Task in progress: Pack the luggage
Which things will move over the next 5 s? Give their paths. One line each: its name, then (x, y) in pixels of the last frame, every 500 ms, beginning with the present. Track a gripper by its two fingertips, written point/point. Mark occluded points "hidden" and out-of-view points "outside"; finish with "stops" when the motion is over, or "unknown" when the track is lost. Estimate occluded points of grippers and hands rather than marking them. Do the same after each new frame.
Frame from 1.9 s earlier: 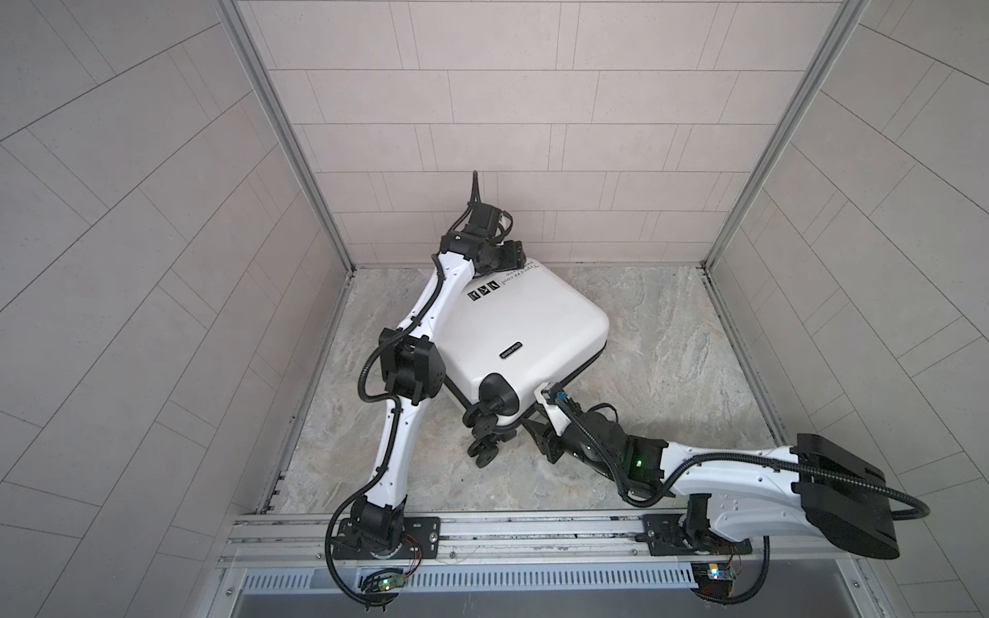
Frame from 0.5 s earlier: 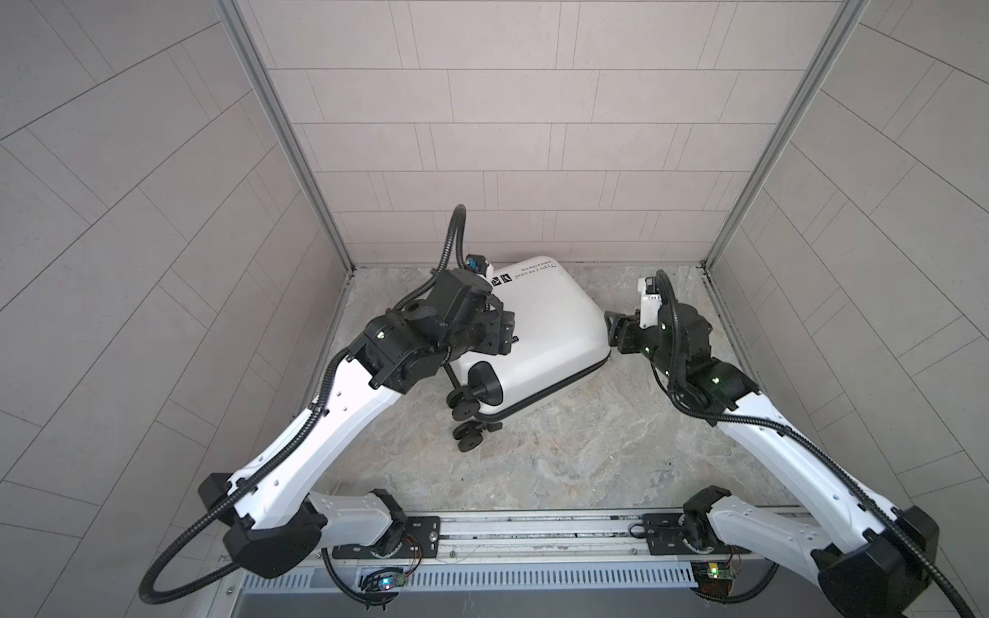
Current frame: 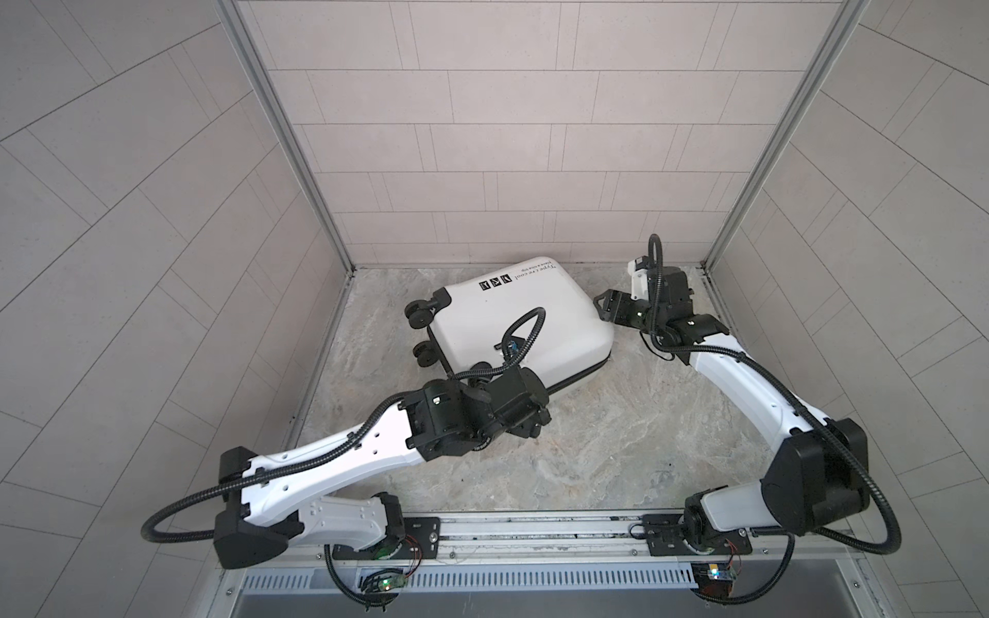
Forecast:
white hard-shell suitcase: (515, 335) (515, 335) (508, 334) (494, 335) (490, 333) (486, 321) (486, 307) (487, 302) (485, 308) (481, 321) (483, 324)
left gripper: (546, 420)/(541, 414) (522, 442)/(519, 433) (498, 431)/(494, 423) (478, 420)/(475, 410) (464, 408)/(461, 399) (452, 389)/(449, 379) (445, 364)/(440, 354) (442, 355)/(438, 345) (429, 355)/(424, 343) (421, 356)/(415, 344) (422, 353)/(416, 341)
right gripper: (593, 298)/(600, 312) (578, 300)/(589, 314) (569, 309)/(581, 324) (560, 322)/(572, 339) (566, 284)/(575, 298) (549, 260)/(558, 272) (538, 241)/(549, 254) (537, 242)/(550, 253) (539, 260)/(552, 272) (540, 290)/(554, 304) (542, 314)/(557, 330)

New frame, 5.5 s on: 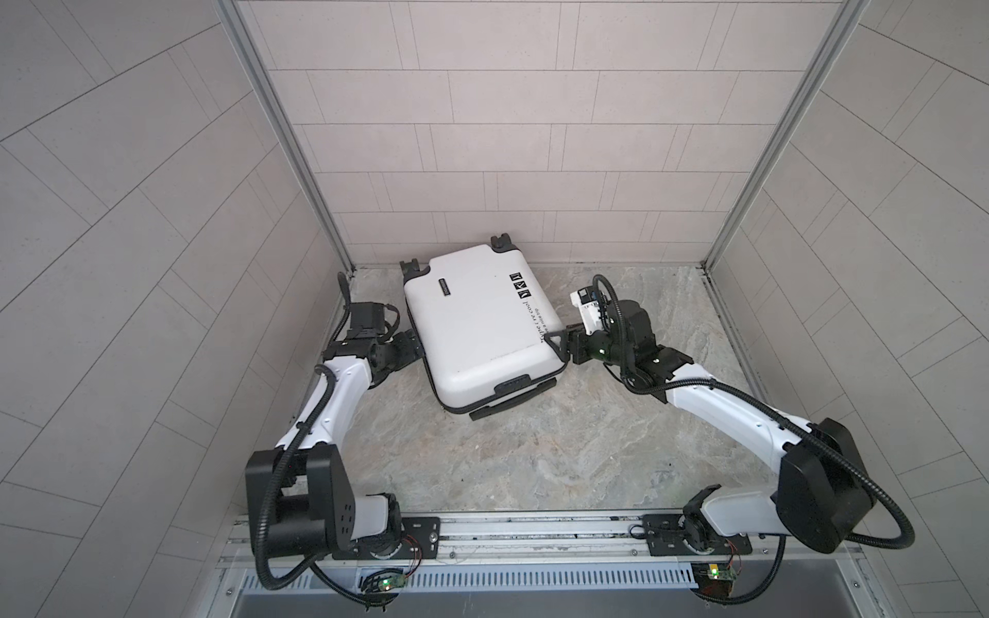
white hard-shell suitcase: (485, 328) (488, 328) (488, 328) (506, 324) (540, 322) (548, 321) stops
left gripper: (423, 351)/(417, 338) (416, 340)/(408, 326) (417, 334)/(410, 323) (437, 323)/(429, 312) (472, 315)/(466, 304) (480, 312)/(474, 302) (464, 365)/(465, 354) (462, 397)/(465, 385) (464, 402)/(467, 391) (468, 402)/(472, 392) (484, 397)/(483, 391)
right gripper: (544, 335)/(559, 355) (553, 352)/(569, 371) (547, 317)/(562, 332) (555, 319)/(570, 336) (584, 321)/(598, 339) (606, 324)/(619, 342) (613, 342)/(626, 362) (591, 378)/(608, 401) (582, 385)/(598, 408) (580, 381)/(596, 404) (591, 369)/(606, 390)

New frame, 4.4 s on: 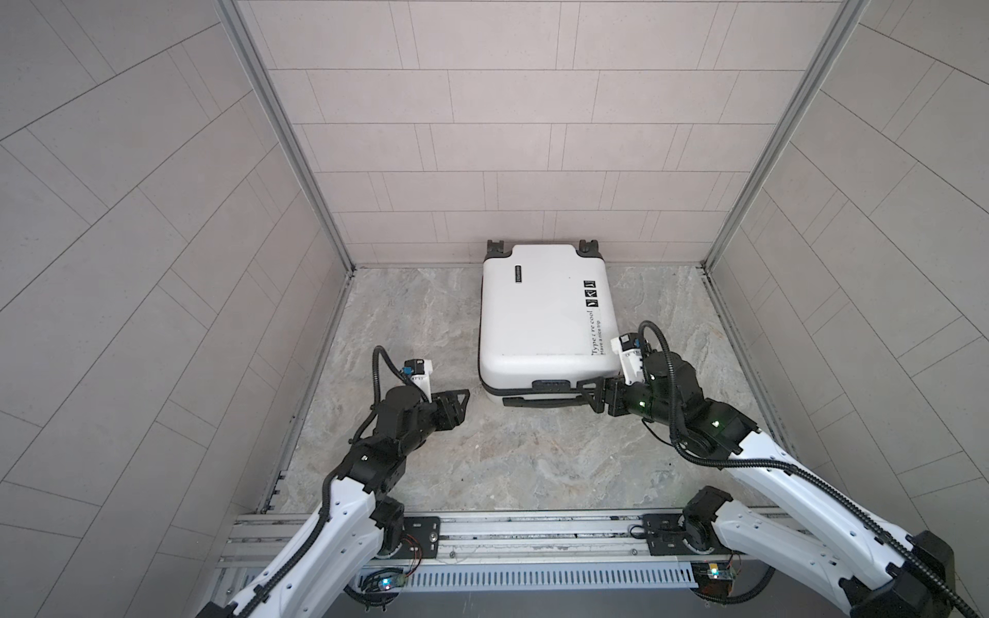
white hard-shell suitcase: (549, 321) (549, 318) (549, 314) (556, 310) (562, 305) stops
left gripper: (465, 403)/(470, 392) (481, 398)/(481, 391) (497, 393)/(492, 390) (515, 388)/(509, 385) (525, 389)/(519, 387) (526, 390)/(520, 389) (520, 387)/(516, 385) (521, 383)/(516, 382) stops
right gripper: (578, 383)/(593, 406) (589, 371)/(604, 393) (600, 359)/(614, 380) (615, 357)/(629, 377) (627, 366)/(641, 385) (632, 377)/(646, 394) (631, 381)/(645, 398) (628, 382)/(643, 399) (626, 383)/(640, 400) (623, 383)/(638, 400) (621, 374)/(636, 393)

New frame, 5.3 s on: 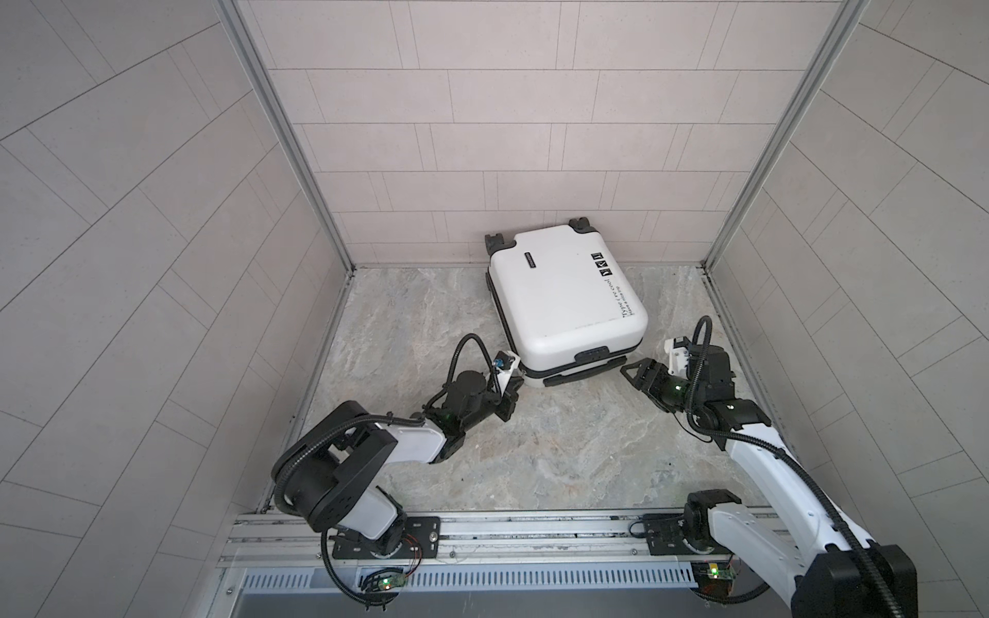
left gripper: (524, 379)/(519, 375) (526, 379)/(521, 375) (527, 379)/(523, 375) (528, 378)/(524, 375) (527, 375)/(522, 372) (525, 380)/(521, 377) (527, 382)/(522, 379) (528, 385)/(524, 381) (538, 392)/(533, 389) stops
right gripper: (621, 368)/(635, 386) (619, 367)/(633, 385) (617, 366)/(632, 385) (618, 368)/(633, 386) (617, 368)/(632, 386) (620, 340)/(632, 357) (623, 322)/(636, 339) (627, 304)/(640, 321) (627, 301)/(640, 320) (656, 324)/(666, 340) (630, 359)/(636, 369)

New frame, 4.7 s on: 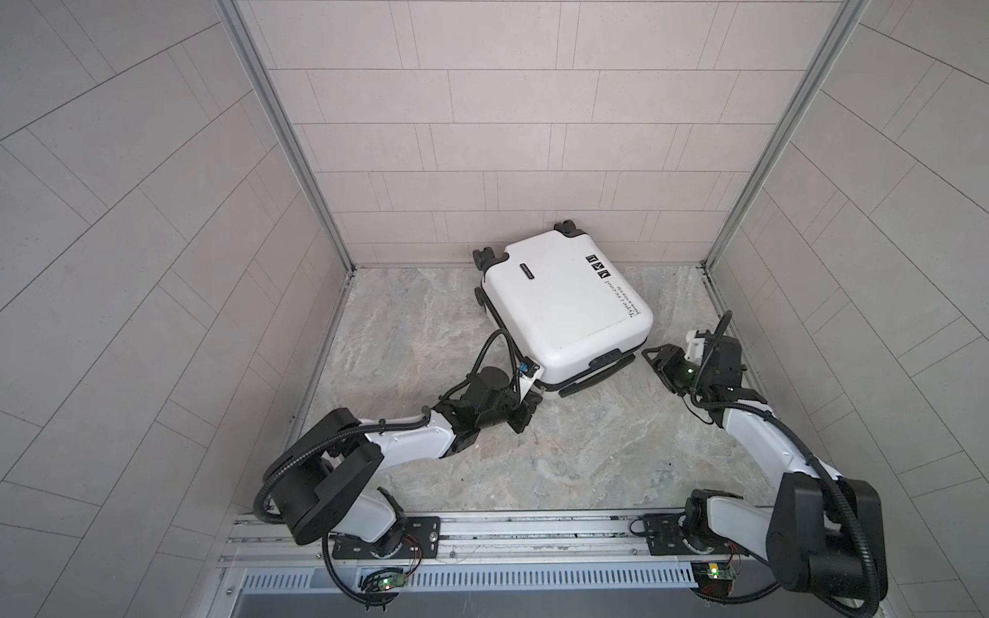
left gripper: (542, 394)/(538, 391) (542, 394)/(538, 391) (543, 394)/(538, 391) (544, 391)/(539, 388) (548, 393)/(544, 389) (557, 395)/(553, 390) (569, 394)/(565, 389) (578, 393)/(573, 388) (587, 389)/(582, 385) (595, 384)/(590, 381) (601, 380)/(596, 377)
right gripper: (643, 351)/(651, 363) (621, 365)/(626, 372) (618, 361)/(623, 369) (617, 360)/(621, 368) (614, 358)/(619, 366) stops

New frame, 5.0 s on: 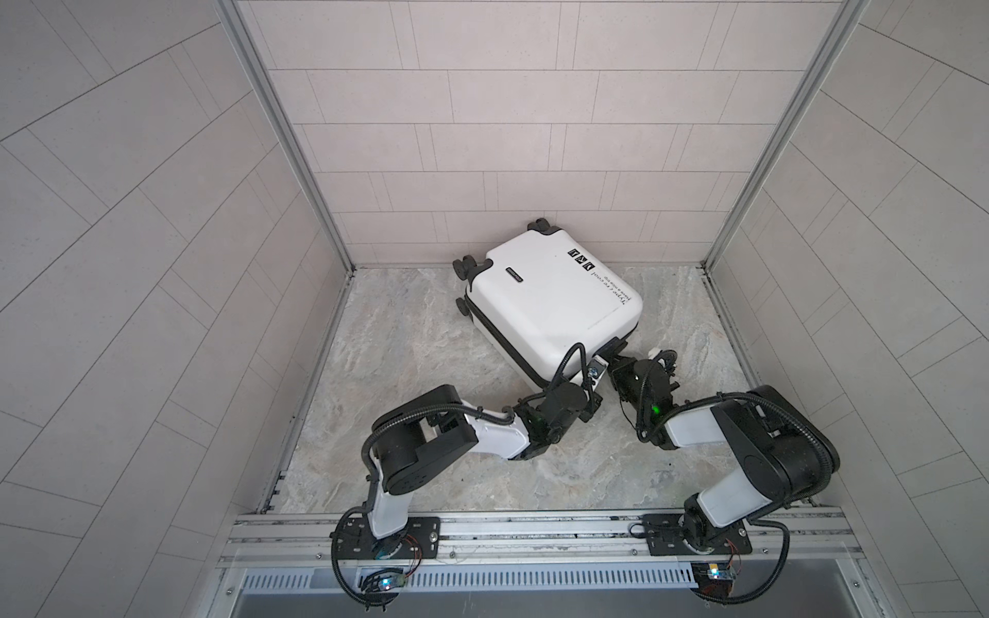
left gripper: (601, 380)/(596, 377) (604, 379)/(600, 375) (604, 379)/(600, 375) (605, 377)/(600, 373) (606, 379)/(600, 374) (612, 393)/(601, 372) (600, 393)/(583, 375) (578, 383)/(556, 382) (545, 370)/(522, 377) (503, 340)/(487, 340) (470, 298)/(460, 286)
right gripper: (607, 362)/(612, 369) (609, 362)/(612, 369) (608, 364)/(611, 372) (601, 373)/(604, 382) (599, 379)/(601, 389) (607, 385)/(609, 397) (606, 381)/(610, 394) (599, 371)/(604, 385) (602, 338)/(610, 357) (603, 303)/(613, 322) (598, 281)/(609, 297)

